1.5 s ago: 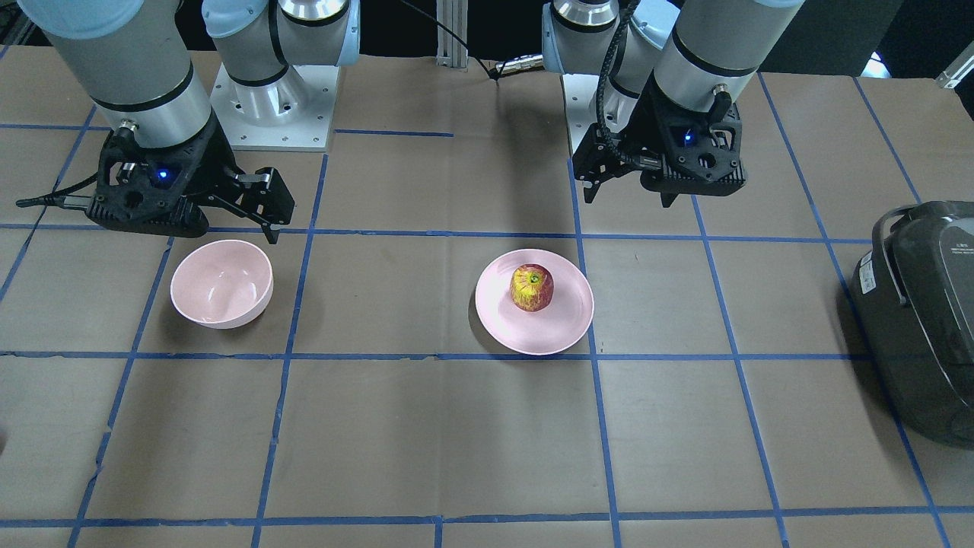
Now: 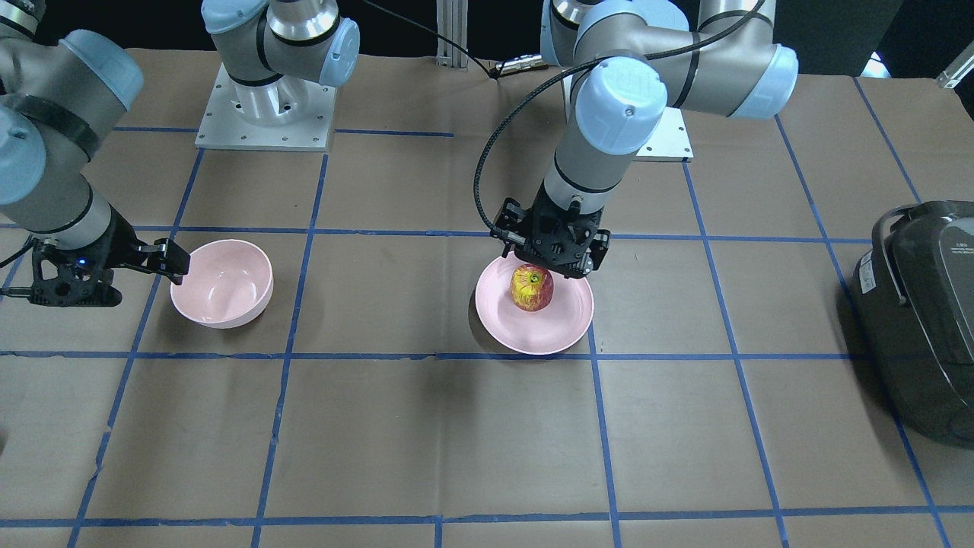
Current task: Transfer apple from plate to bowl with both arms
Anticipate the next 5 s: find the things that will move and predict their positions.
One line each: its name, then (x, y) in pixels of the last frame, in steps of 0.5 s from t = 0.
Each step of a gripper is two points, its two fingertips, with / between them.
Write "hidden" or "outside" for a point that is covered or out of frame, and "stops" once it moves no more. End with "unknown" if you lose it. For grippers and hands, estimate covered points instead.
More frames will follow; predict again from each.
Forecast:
red-yellow apple: (531, 286) (531, 288) (531, 289) (529, 286) (525, 272) (521, 258) (463, 259) (410, 265) (378, 285) (347, 305) (339, 309)
pink bowl: (222, 283) (221, 283) (227, 286) (251, 294) (299, 295) (348, 297) stops
robot's left gripper: (558, 274)/(504, 253) (555, 282)/(511, 254) (544, 305)/(508, 271) (540, 304)/(512, 276) (550, 288)/(512, 265) (543, 261)/(495, 255) (499, 239)/(452, 246) (422, 263)/(378, 272) (369, 284)/(325, 293) (377, 292)/(328, 300) (390, 284)/(329, 289)
robot's right gripper: (182, 282)/(120, 281) (199, 282)/(154, 282) (181, 286)/(178, 286) (210, 295)/(207, 295) (283, 296)/(280, 296) (310, 298)/(306, 298) (286, 300)/(249, 301) (200, 254)/(123, 249) (186, 239)/(106, 232) stops

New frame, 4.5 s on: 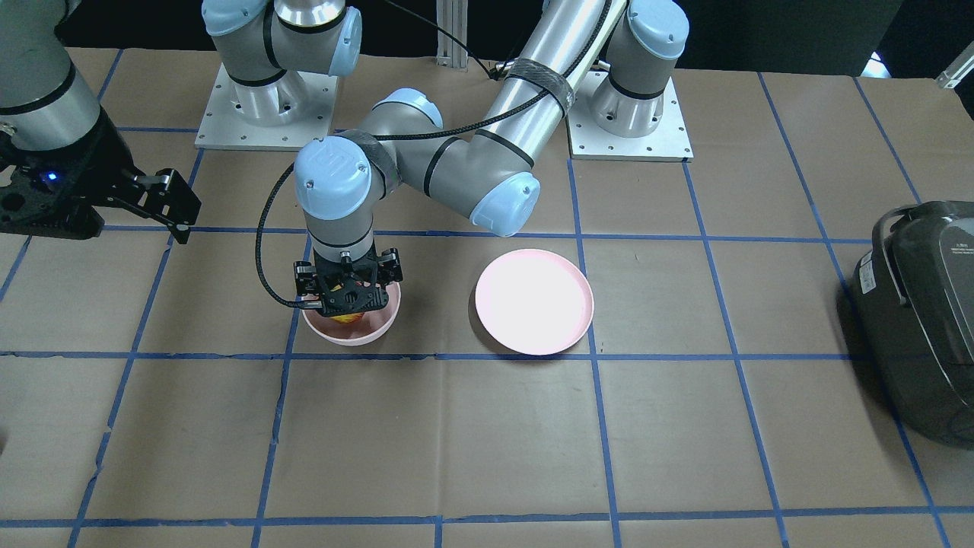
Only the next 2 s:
robot's left gripper: (376, 292)/(329, 300) (389, 284)/(328, 290) (500, 240)/(431, 242) (628, 201)/(555, 197) (659, 199)/(585, 193)
robot's right gripper: (184, 238)/(103, 231) (180, 238)/(100, 230) (195, 234)/(114, 226) (249, 225)/(169, 218) (258, 227)/(180, 219)

